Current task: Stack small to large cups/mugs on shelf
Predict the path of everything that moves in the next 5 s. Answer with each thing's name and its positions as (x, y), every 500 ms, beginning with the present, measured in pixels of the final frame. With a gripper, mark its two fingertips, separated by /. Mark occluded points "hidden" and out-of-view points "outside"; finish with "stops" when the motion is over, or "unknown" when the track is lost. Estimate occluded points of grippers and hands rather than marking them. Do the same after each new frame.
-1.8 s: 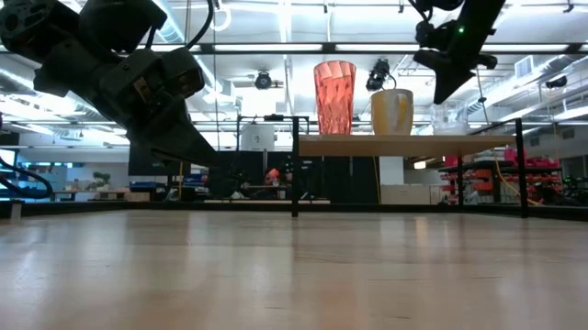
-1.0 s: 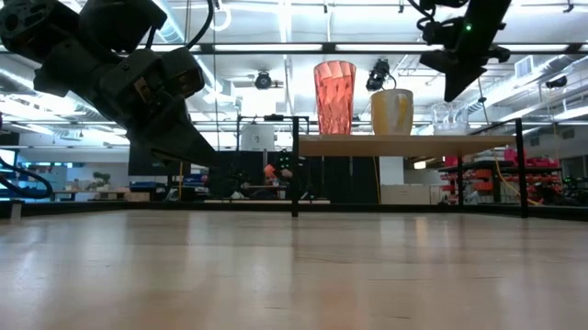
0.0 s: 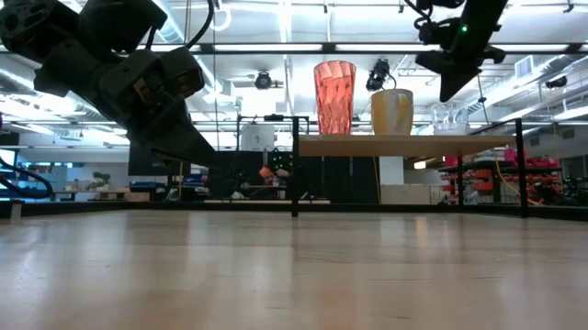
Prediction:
robot's left gripper: (218, 162)/(218, 161) (218, 162)/(218, 161) (218, 162)/(218, 161) (218, 162)/(218, 161) (218, 162)/(218, 161) (218, 162)/(218, 161) (218, 162)/(218, 162) (215, 160)/(215, 159) (221, 61)/(220, 58) (197, 22)/(196, 20) (184, 25)/(182, 22)
robot's right gripper: (442, 100)/(442, 100) (451, 109)/(451, 109) (448, 107)/(448, 107) (442, 65)/(442, 65) (462, 25)/(463, 25) outside outside outside outside outside outside

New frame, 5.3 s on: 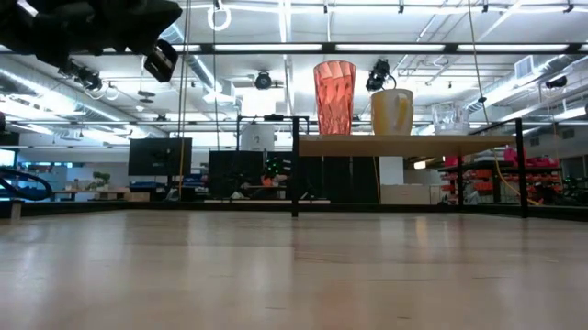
robot's left gripper: (178, 12)/(176, 10) (169, 2)/(167, 0) outside outside outside (122, 0)/outside (147, 42)/(145, 40) (150, 56)/(149, 54) (152, 69)/(151, 68) (157, 84)/(156, 82) (158, 87)/(157, 85)
robot's right gripper: outside outside outside outside outside outside outside outside outside outside (468, 36)/(467, 37)

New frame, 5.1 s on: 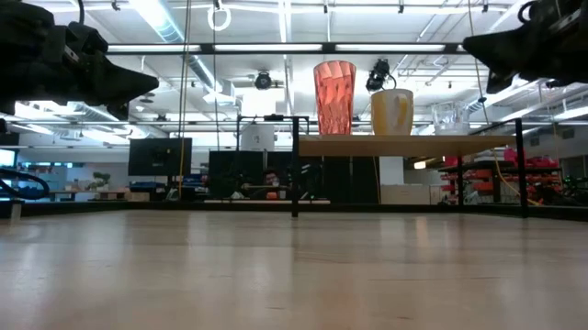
robot's left gripper: (158, 87)/(157, 85) (158, 83)/(157, 82) (156, 60)/(155, 59) (153, 102)/(154, 101) (155, 108)/(156, 107) (158, 106)/(159, 105) stops

